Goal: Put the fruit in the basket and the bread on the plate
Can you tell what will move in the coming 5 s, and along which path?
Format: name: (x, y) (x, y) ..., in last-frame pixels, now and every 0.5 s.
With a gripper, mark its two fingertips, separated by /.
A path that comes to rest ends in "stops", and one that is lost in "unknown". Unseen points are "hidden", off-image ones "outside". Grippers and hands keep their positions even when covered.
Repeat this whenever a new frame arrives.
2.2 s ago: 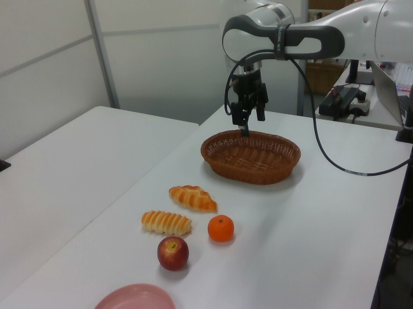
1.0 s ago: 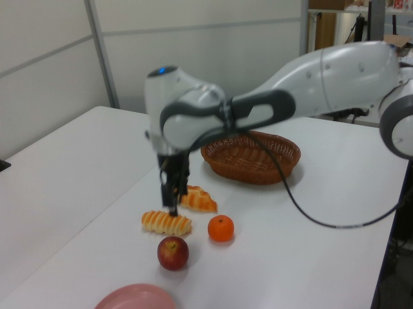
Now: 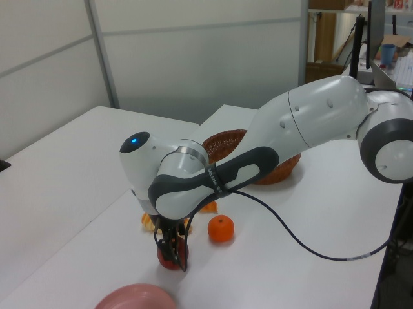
red apple: (173, 253) (172, 251) (170, 245) (179, 196) (221, 158) (263, 137) (267, 151) stops
gripper: (183, 235)/(177, 262) (183, 237)/(179, 259) (182, 235)/(178, 257) (187, 189)/(178, 207) (238, 131)/(225, 143) (278, 133)/(266, 146) (279, 145)/(268, 158) (270, 130)/(256, 146) (214, 153)/(202, 171) (198, 187)/(188, 206) (202, 194)/(196, 207)

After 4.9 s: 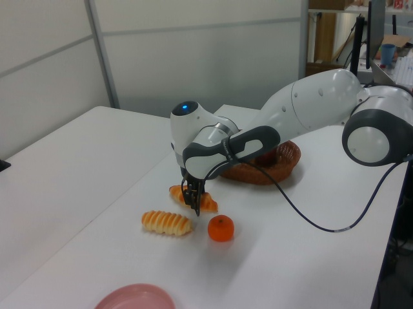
golden croissant: (193, 198) (193, 198) (170, 209) (137, 237) (137, 307) stops
orange: (221, 229) (221, 229) (221, 229) (221, 229) (221, 229) (221, 229) (221, 229) (221, 228) (223, 226) (225, 208) (234, 147)
gripper: (202, 193)/(195, 208) (200, 197)/(198, 202) (178, 187)/(176, 190) (144, 237)/(141, 242) (148, 308)/outside (146, 270)/(135, 295) (188, 208)/(175, 234) (214, 215)/(207, 242) (226, 214)/(223, 241) (227, 203)/(222, 225) (241, 136)/(227, 150)

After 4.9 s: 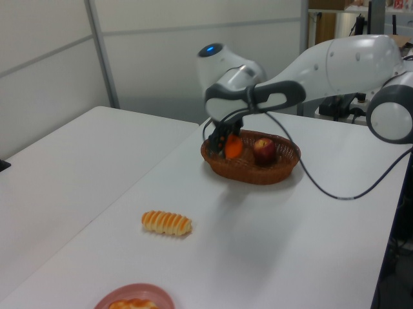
orange: (231, 147) (252, 145) (246, 159) (241, 162) (241, 162) hidden hidden hidden hidden hidden (241, 162)
striped bread roll: (166, 223) (166, 223) (166, 223) (166, 223) (166, 223) (166, 223) (166, 223) (159, 219) (148, 237) (146, 282) (147, 303)
gripper: (237, 141)/(224, 155) (259, 141)/(246, 155) (258, 137)/(243, 153) (224, 143)/(208, 158) (177, 190)/(164, 211) (175, 213)/(165, 231) (172, 219)/(169, 225) (167, 216)/(165, 219) (151, 230)/(149, 234) (153, 280)/(150, 286) (153, 288)/(148, 307)

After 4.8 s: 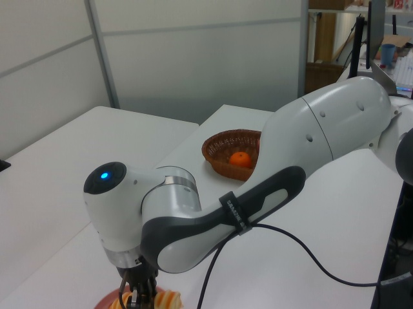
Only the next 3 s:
gripper: (152, 297)/(150, 305) (155, 279)/outside (157, 239)/(144, 273) (203, 154)/(184, 174) (249, 126)/(230, 140) (256, 122)/(238, 135) (256, 124)/(238, 136)

